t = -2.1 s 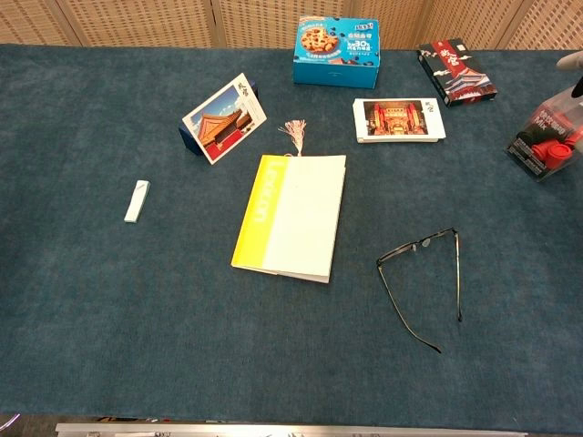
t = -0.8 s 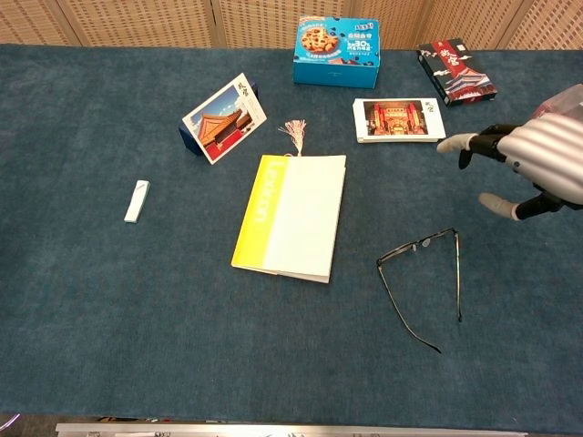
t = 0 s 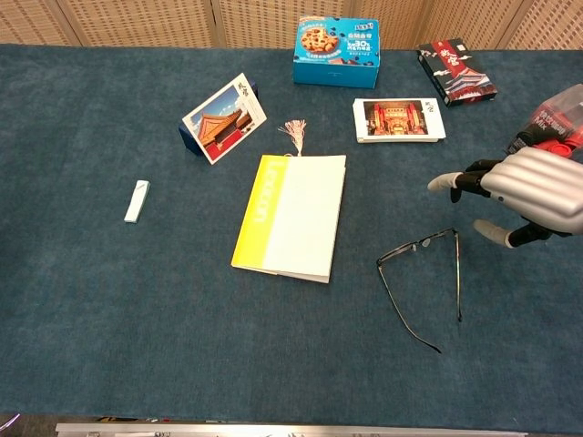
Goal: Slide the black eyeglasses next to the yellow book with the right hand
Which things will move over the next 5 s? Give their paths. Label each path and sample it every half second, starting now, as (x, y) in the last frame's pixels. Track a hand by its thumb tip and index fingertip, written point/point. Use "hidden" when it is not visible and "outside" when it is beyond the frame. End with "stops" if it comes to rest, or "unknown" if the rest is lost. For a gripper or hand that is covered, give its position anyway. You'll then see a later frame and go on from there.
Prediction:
black eyeglasses: (423, 278) (423, 278) (423, 278) (423, 278) (423, 278) (423, 278) (424, 277) (426, 271) (427, 263) (428, 251) (419, 241)
five-fingered robot hand: (474, 224)/(428, 187) (470, 228)/(425, 193) (460, 233)/(416, 200) (455, 231)/(412, 198) (456, 231)/(413, 199) (446, 236)/(403, 205) (439, 233)/(397, 202) (435, 228)/(394, 196) (426, 222)/(387, 188) (413, 214)/(375, 181) (396, 205)/(359, 171)

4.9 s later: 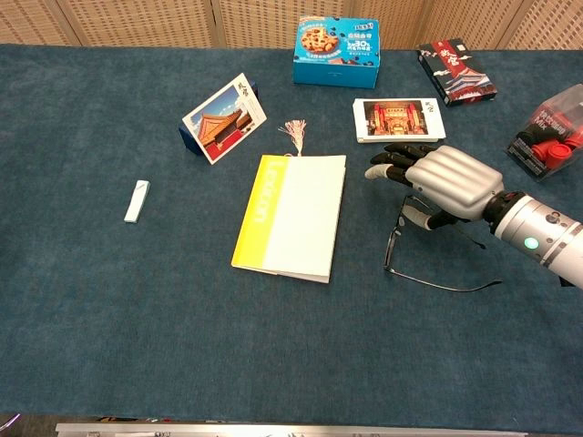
black eyeglasses: (426, 243) (389, 231) (381, 231) (381, 231) (381, 231) (382, 232) (388, 232) (396, 232) (389, 232) stops
five-fingered robot hand: (403, 209)/(365, 176) (372, 188)/(334, 153) (379, 149)/(340, 107) (383, 166)/(343, 124) (370, 189)/(331, 150) (369, 211)/(330, 174) (373, 223)/(335, 187) (376, 227)/(339, 192) (378, 212)/(339, 173) (379, 183)/(339, 136) (370, 168)/(327, 103)

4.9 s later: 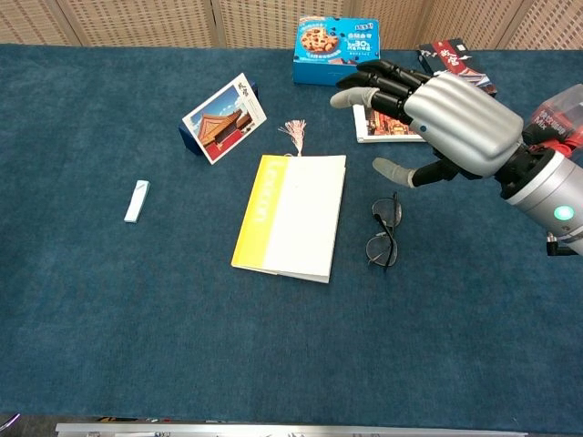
five-fingered robot hand: (373, 163)/(331, 102) (358, 186)/(312, 108) (344, 212)/(295, 140) (350, 220)/(303, 155) (367, 215)/(324, 155) (371, 214)/(331, 158) (375, 216)/(336, 161) (375, 213)/(338, 157) (374, 203)/(338, 147) (379, 201)/(343, 147) (386, 206)/(350, 153)

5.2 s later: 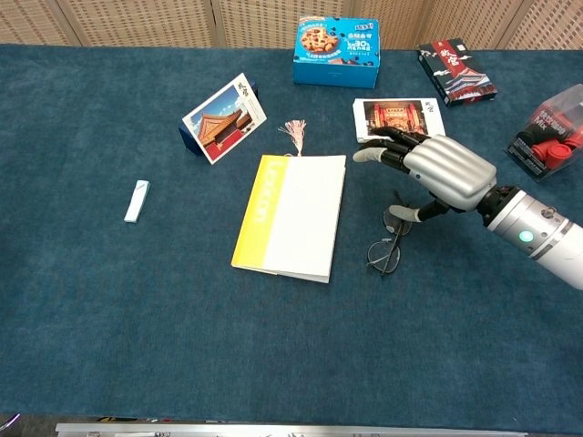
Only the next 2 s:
five-fingered robot hand: (389, 209)/(353, 157) (393, 217)/(357, 167) (398, 213)/(364, 161) (425, 171)/(391, 109) (527, 140)/(506, 66)

